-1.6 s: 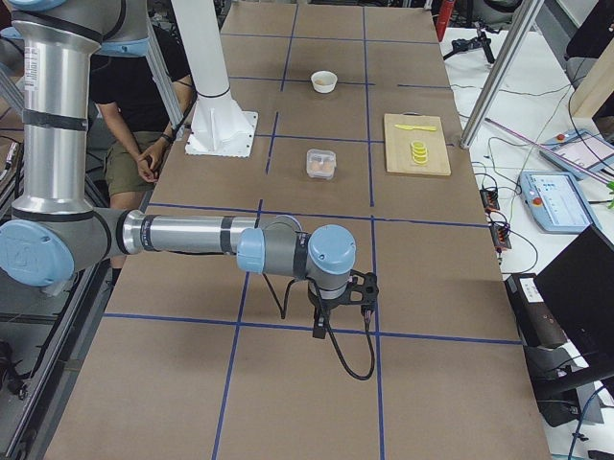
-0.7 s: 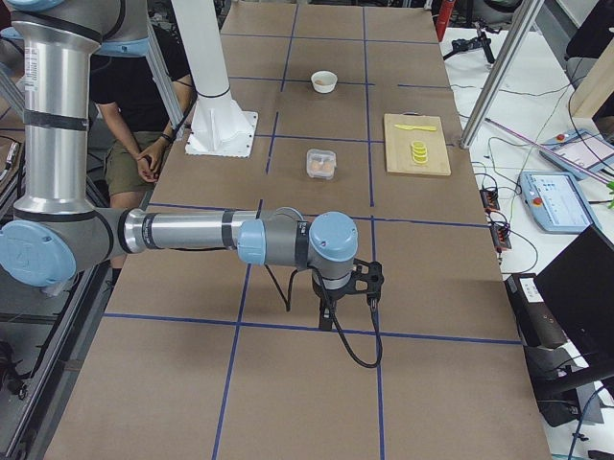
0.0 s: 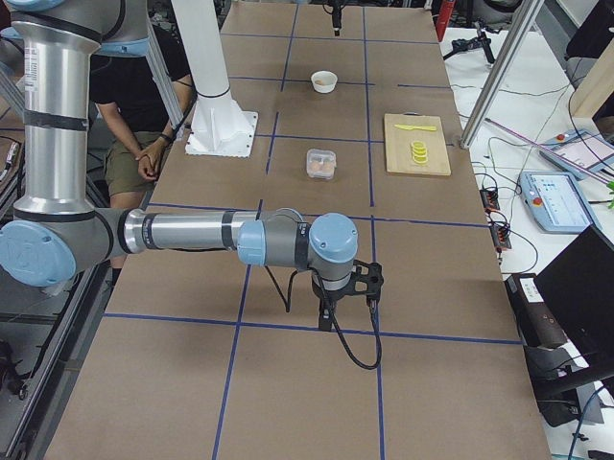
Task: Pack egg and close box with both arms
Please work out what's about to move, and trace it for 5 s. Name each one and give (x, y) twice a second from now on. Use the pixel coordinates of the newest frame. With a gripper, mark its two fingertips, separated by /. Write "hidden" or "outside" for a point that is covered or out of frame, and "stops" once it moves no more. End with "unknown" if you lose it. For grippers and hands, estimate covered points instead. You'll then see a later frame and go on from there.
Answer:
robot's left gripper: (336, 37)/(334, 43) (324, 56)/(325, 62) (328, 68)/(328, 78) (328, 76)/(329, 85) (327, 78)/(328, 86) (324, 79)/(324, 88) (320, 82)/(320, 90) stops

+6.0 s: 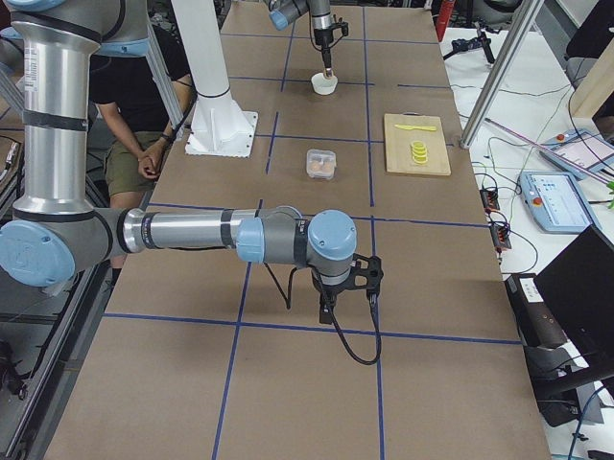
brown egg: (328, 74) (324, 99) (320, 125) (319, 142) (320, 150) (319, 155) (319, 159) hidden hidden hidden hidden
robot's left gripper: (330, 79)/(331, 83) (322, 110)/(325, 110) (318, 135)/(320, 135) (321, 149)/(323, 149) (321, 152)/(323, 152) (321, 147)/(324, 147) (328, 133)/(332, 133) (334, 97)/(337, 101) (349, 62)/(352, 68) (359, 45)/(362, 51) (365, 36)/(367, 43)
robot's right gripper: (332, 281)/(328, 316) (332, 282)/(327, 316) (329, 282)/(325, 316) (328, 283)/(324, 317) (327, 283)/(322, 318) (328, 282)/(323, 317) (332, 269)/(328, 303) (337, 232)/(333, 263) (332, 198)/(326, 224) (315, 186)/(313, 202) (314, 173)/(314, 174)

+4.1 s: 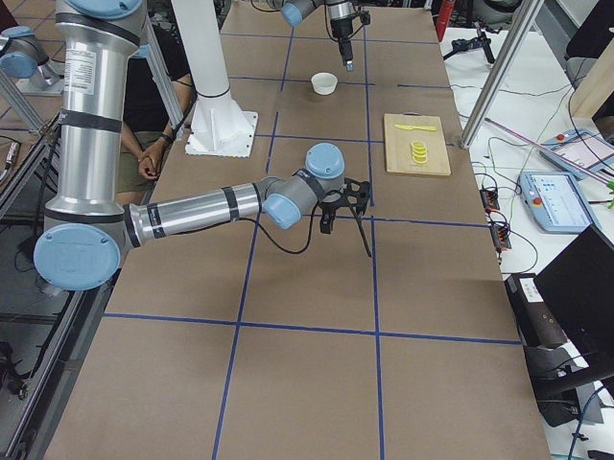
robot's left gripper: (351, 58)/(354, 63) (360, 43)/(363, 49) (365, 35)/(367, 42) (365, 35)/(366, 44) (366, 26)/(365, 35) (371, 2)/(367, 13) outside outside outside stops
robot's right gripper: (328, 194)/(322, 220) (314, 184)/(313, 196) (316, 167)/(316, 167) (322, 132)/(322, 132) (327, 111)/(326, 122) (356, 132)/(355, 151) (363, 198)/(369, 222) (351, 265)/(355, 297) (347, 279)/(349, 313) (340, 299)/(339, 334) (341, 304)/(341, 339)

